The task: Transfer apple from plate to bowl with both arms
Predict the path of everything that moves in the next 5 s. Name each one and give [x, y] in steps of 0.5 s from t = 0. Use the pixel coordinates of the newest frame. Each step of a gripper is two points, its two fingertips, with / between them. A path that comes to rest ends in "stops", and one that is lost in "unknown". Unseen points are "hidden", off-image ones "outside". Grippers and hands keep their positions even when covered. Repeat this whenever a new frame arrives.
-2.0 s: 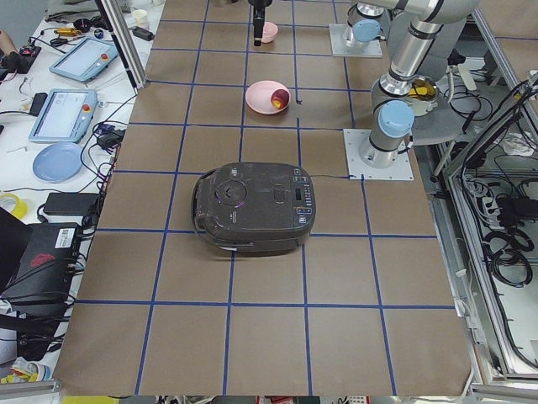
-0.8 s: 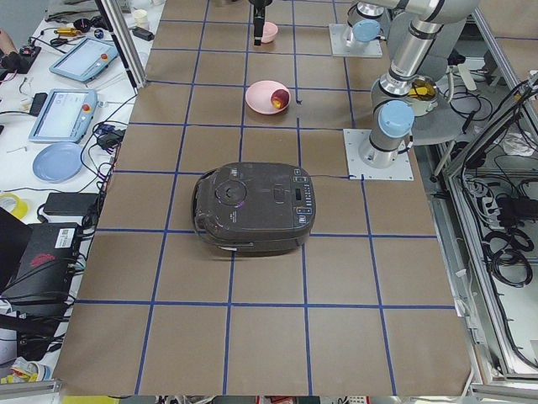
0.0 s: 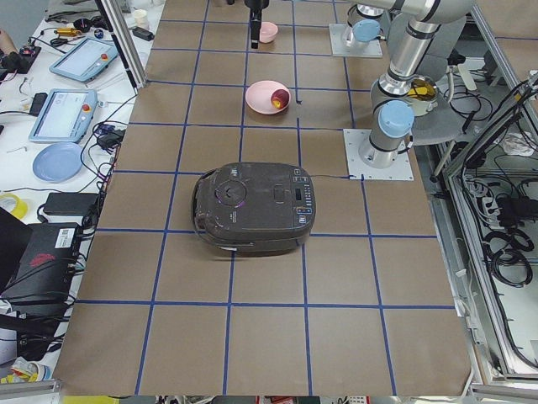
red-yellow apple: [280, 98] [280, 98] [280, 98] [280, 98] [280, 98] [280, 98] [280, 98] [280, 98] [279, 97] [270, 85] [260, 72]
robot's left gripper: [254, 50]/[255, 34] [254, 53]/[255, 37] [255, 55]/[257, 39] [255, 55]/[258, 39] [261, 60]/[266, 46] [271, 81]/[277, 68] [281, 99]/[288, 87] [279, 102]/[286, 92] [275, 104]/[283, 94] [271, 100]/[277, 91] [259, 81]/[262, 71]
robot's right gripper: outside outside outside outside outside outside [259, 19]/[260, 11] [265, 33]/[265, 25] [266, 36]/[266, 31] [264, 32]/[264, 32] [260, 35]/[260, 35]

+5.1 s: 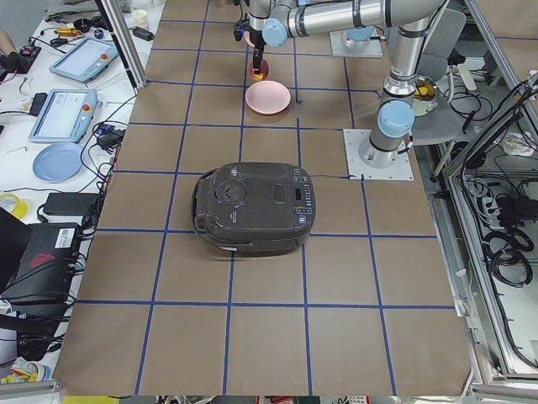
red-yellow apple: [259, 70] [260, 66] [261, 61] [261, 54] [262, 47] [262, 52] [262, 57] stops
small pink bowl: [256, 37] [260, 49] [264, 60] stops
robot's left gripper: [257, 77]/[260, 67] [258, 68]/[258, 58] [261, 68]/[259, 57] [264, 64]/[261, 54] [266, 56]/[260, 45] [270, 60]/[264, 50] [271, 65]/[265, 55] [268, 64]/[263, 55] [263, 60]/[257, 47] [256, 53]/[252, 37] [263, 43]/[264, 26]
robot's right gripper: [260, 38]/[260, 37] [264, 53]/[264, 53] [266, 59]/[267, 59] [256, 44]/[257, 37] [251, 13]/[252, 3] [252, 8]/outside [252, 8]/outside [251, 8]/outside [250, 5]/outside outside outside

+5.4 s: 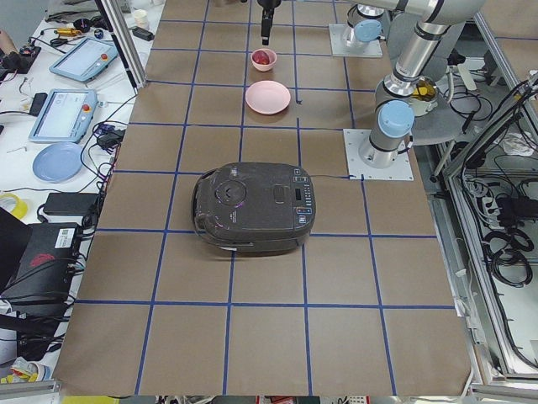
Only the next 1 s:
robot's left gripper: [265, 47]/[268, 31] [254, 53]/[256, 37] [252, 53]/[255, 37]

